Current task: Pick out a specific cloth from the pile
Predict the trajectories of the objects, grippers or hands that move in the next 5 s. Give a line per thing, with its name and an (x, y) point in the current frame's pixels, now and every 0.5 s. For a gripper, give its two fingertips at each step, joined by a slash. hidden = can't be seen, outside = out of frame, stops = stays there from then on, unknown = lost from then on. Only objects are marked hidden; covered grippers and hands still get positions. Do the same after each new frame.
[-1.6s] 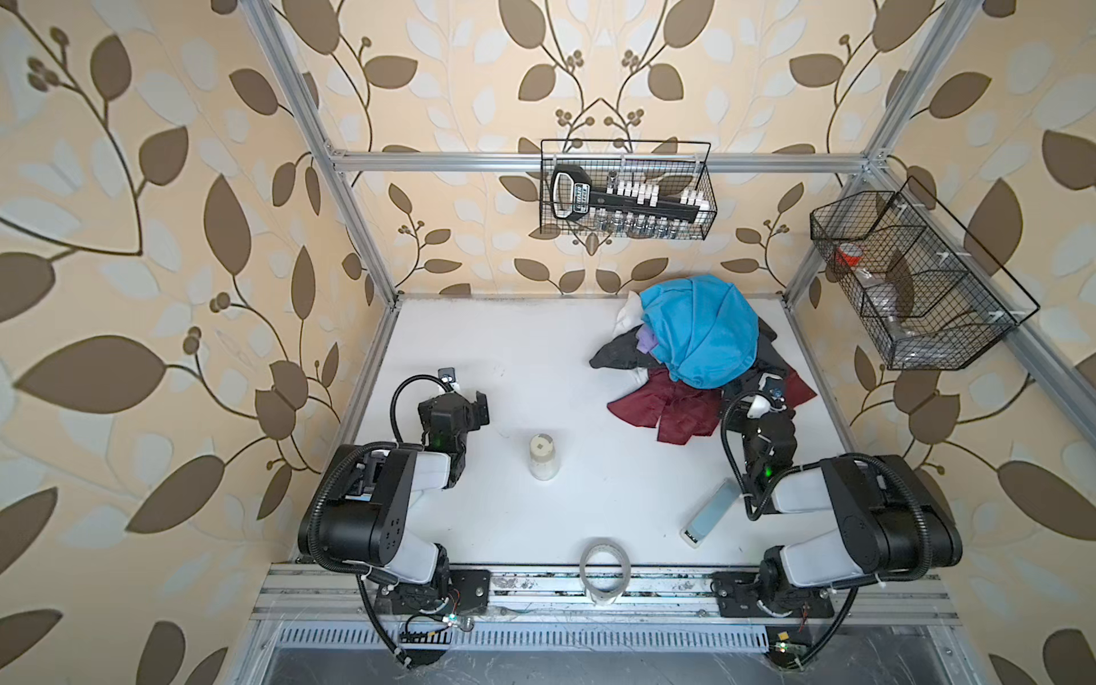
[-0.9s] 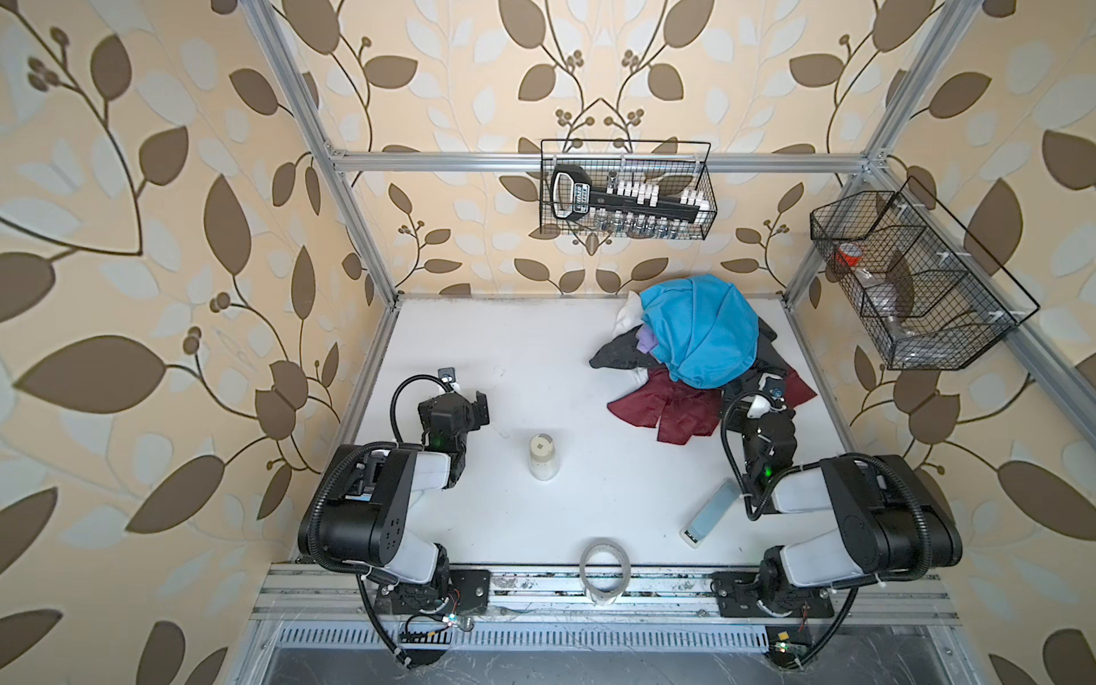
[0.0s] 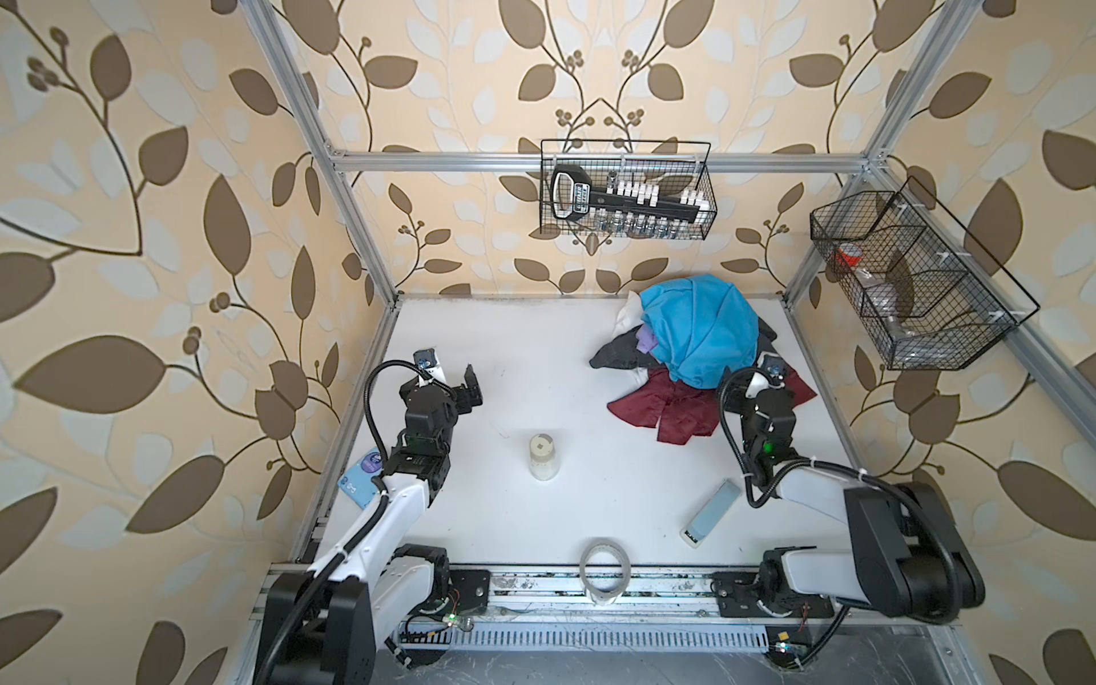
maroon cloth: (695, 397) (695, 397) (695, 397) (696, 397) (699, 396) (710, 390) (721, 379) (726, 368) (736, 356) (747, 339) (753, 319)
turquoise cloth: (700, 329) (700, 329) (700, 329) (700, 329) (700, 328) (700, 327) (698, 320) (692, 310) (686, 301) (678, 284) (668, 280)
dark gray cloth: (690, 351) (690, 351) (690, 351) (690, 351) (690, 351) (688, 353) (680, 356) (679, 351) (684, 344) (688, 325) (690, 308)
purple cloth: (651, 339) (651, 339) (651, 339) (651, 339) (651, 339) (652, 340) (656, 340) (661, 331) (667, 321) (675, 298) hidden
white cloth: (666, 353) (666, 353) (666, 353) (666, 353) (666, 354) (669, 367) (676, 394) (682, 406) (687, 412) stops
left gripper: (414, 377)/(469, 365) (473, 388)/(514, 395) (531, 400)/(560, 425) (546, 407)/(571, 437) (547, 410)/(572, 441) stops
right gripper: (728, 368)/(783, 375) (696, 392)/(741, 394) (664, 416)/(699, 412) (658, 422)/(686, 418) (669, 414)/(677, 412) (682, 395)/(691, 393) (701, 373)/(710, 371) (715, 352)/(723, 350) (727, 326)/(736, 324) (743, 284)/(752, 283) (775, 233)/(785, 231)

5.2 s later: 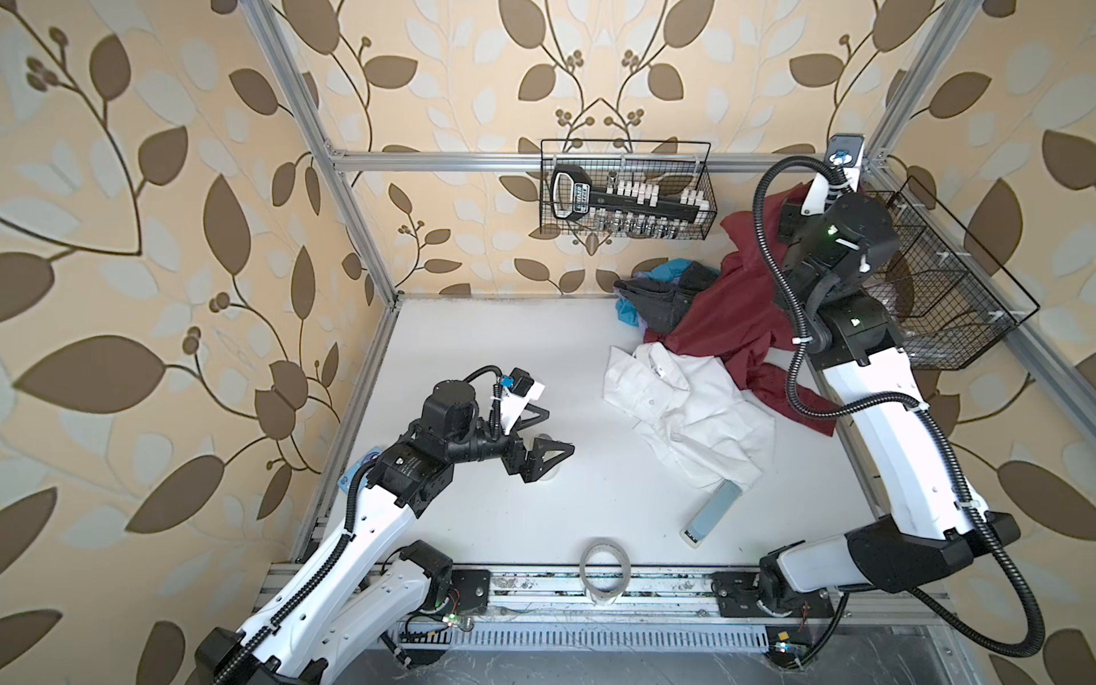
maroon cloth: (755, 313) (796, 282) (796, 292) (723, 331) (688, 362) (685, 375) (684, 377) (685, 377) (683, 377) (688, 371) (696, 353)
dark gray cloth: (692, 303) (698, 315) (700, 323) stops
right gripper: (791, 212)/(801, 211) (853, 172)/(865, 168) (818, 169)/(830, 166) (722, 225)/(731, 221) (694, 295)/(716, 293) (685, 357)/(718, 352) (656, 392)/(690, 383) (633, 414)/(665, 403) (639, 422)/(657, 415) (652, 397)/(661, 393) (675, 342)/(684, 338)

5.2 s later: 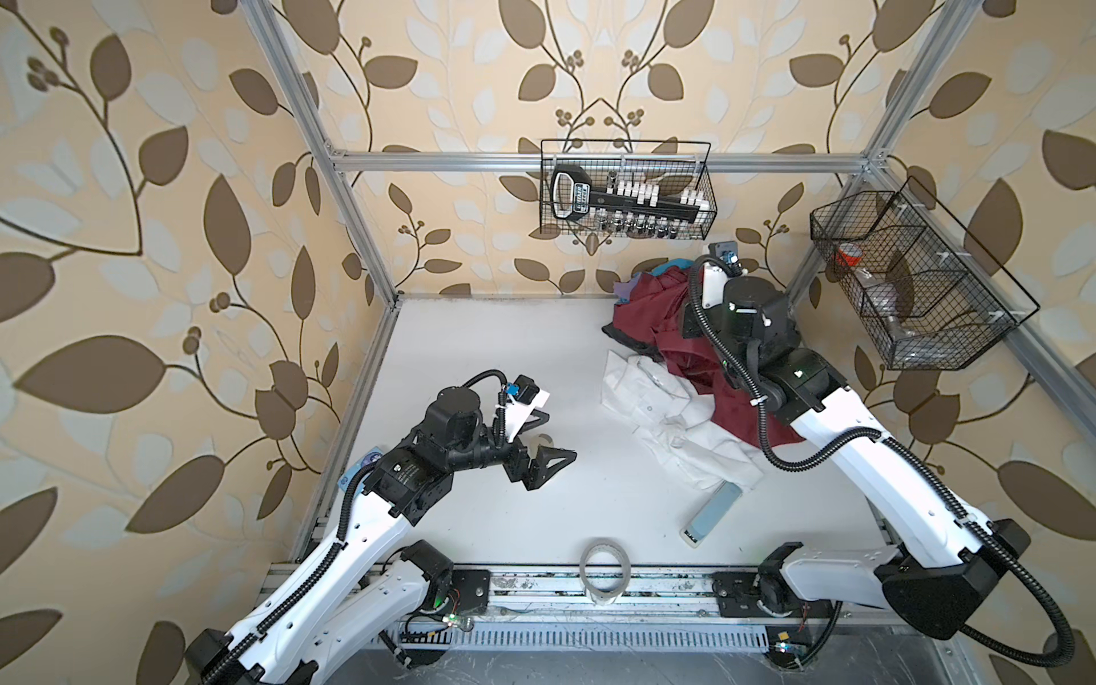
maroon cloth: (700, 342) (694, 269) (606, 260) (560, 305) (549, 361) (553, 363) (557, 365) (539, 365) (509, 365) (497, 365) (495, 364)
right gripper: (688, 313)/(697, 310) (692, 195)/(700, 190) (581, 169)/(587, 162) (522, 228)/(527, 221) (515, 309)/(519, 303) (535, 334)/(540, 329) (555, 358)/(562, 354) (544, 368)/(551, 363) (514, 367)/(522, 359) (519, 350)/(538, 358) (553, 359)/(570, 371)

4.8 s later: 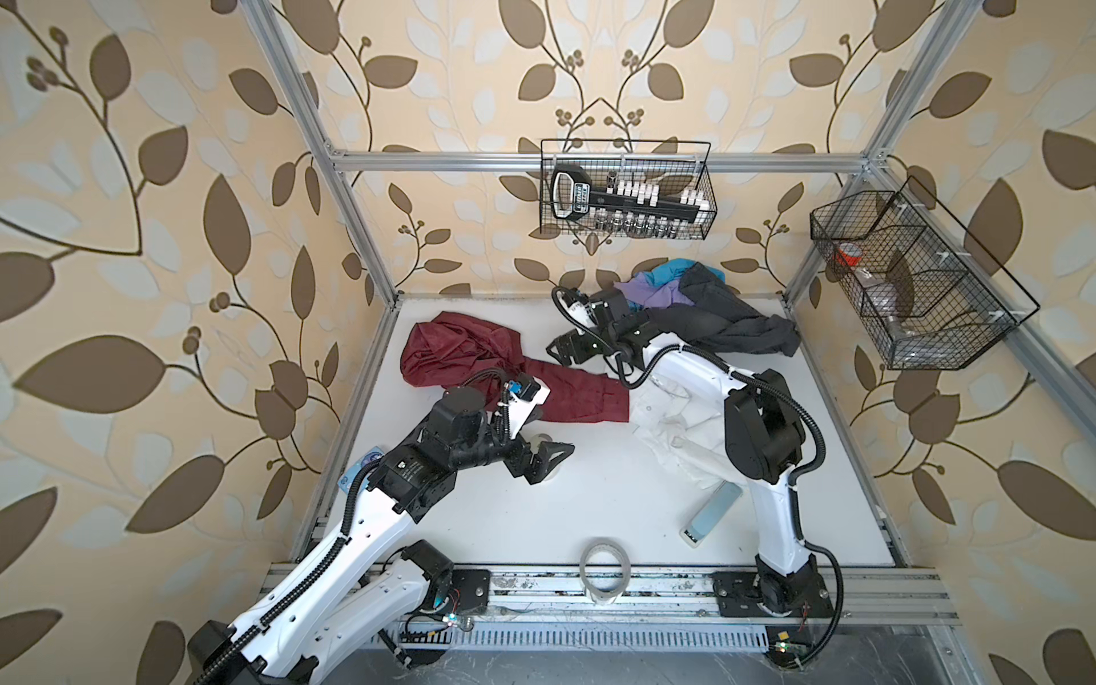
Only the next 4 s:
left gripper: (541, 409)/(574, 447) (544, 412)/(575, 449) (543, 413)/(575, 449) (542, 413)/(574, 449) (510, 400)/(550, 420) (442, 410)/(496, 413) (430, 408)/(486, 409) (428, 397)/(482, 393) (428, 397)/(481, 390)
right gripper: (546, 349)/(567, 365) (562, 373)/(574, 379) (544, 366)/(551, 372) (537, 365)/(548, 382) (598, 350)/(625, 372) (695, 381)/(745, 387) (721, 389)/(776, 397) stops

